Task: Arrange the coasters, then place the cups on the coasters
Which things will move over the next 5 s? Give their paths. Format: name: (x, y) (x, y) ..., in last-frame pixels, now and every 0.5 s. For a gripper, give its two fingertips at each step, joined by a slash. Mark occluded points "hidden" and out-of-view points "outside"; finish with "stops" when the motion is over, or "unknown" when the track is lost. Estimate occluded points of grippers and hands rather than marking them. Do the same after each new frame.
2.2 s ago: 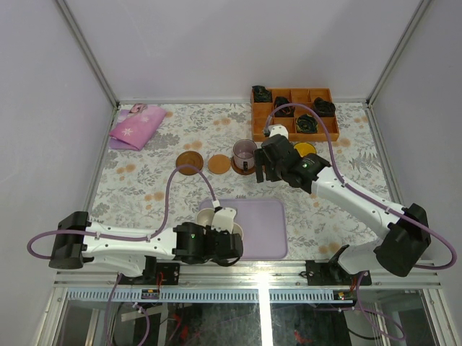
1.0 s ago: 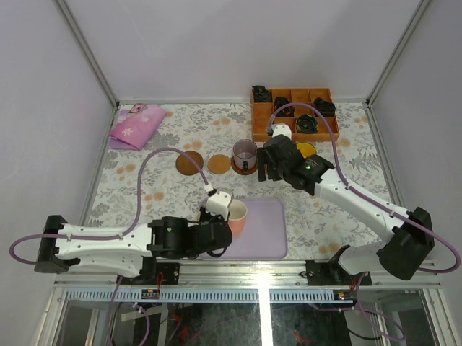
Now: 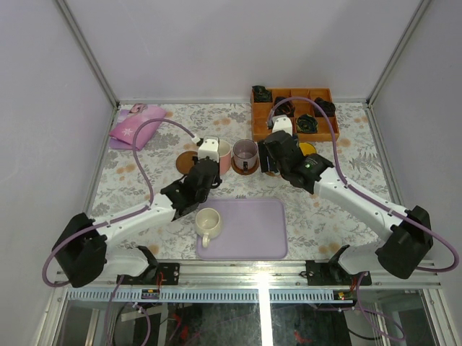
robot's left gripper: (215, 162)/(217, 162) (215, 160)/(217, 160) (216, 157)/(218, 157) (218, 155)/(220, 155) (215, 159)/(217, 158) (211, 168)/(219, 167) (213, 171)/(217, 171) (212, 172)/(217, 172) (211, 172)/(219, 172) (204, 169)/(224, 166) (192, 184)/(217, 182)

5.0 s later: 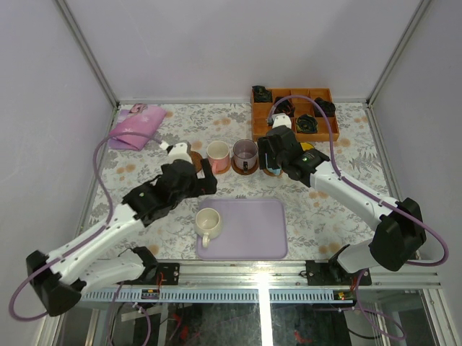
cream mug: (208, 225) (208, 225) (208, 225) (208, 225) (209, 224) (209, 221) (198, 196) (180, 172) (185, 158) (189, 156) (188, 156)
robot's left gripper: (192, 184)/(217, 181) (192, 231)/(215, 227) (192, 244)/(217, 242) (199, 242)/(214, 242) (209, 241)/(211, 241) (207, 239)/(210, 240) (200, 214)/(202, 214) (177, 188)/(180, 187) (184, 176)/(186, 176) (187, 169)/(189, 169) (187, 169)/(189, 169)

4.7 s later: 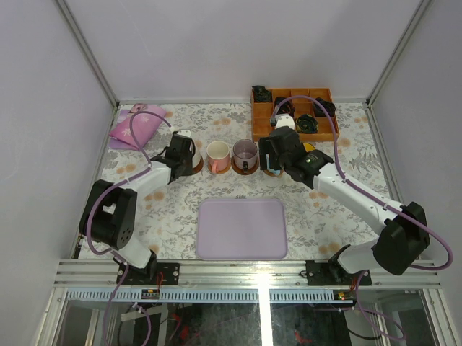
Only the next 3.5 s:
robot's left gripper: (186, 168)/(188, 168) (187, 168)/(189, 168) (187, 169)/(189, 169) (184, 168)/(191, 168) (179, 164)/(193, 163) (160, 150)/(185, 145) (133, 148)/(159, 136) (124, 159)/(150, 146)
robot's right gripper: (263, 159)/(284, 156) (263, 159)/(284, 156) (262, 159)/(283, 156) (262, 160)/(283, 157) (262, 160)/(283, 157) (278, 152)/(300, 152) (329, 147)/(352, 157) (356, 157)/(382, 172)

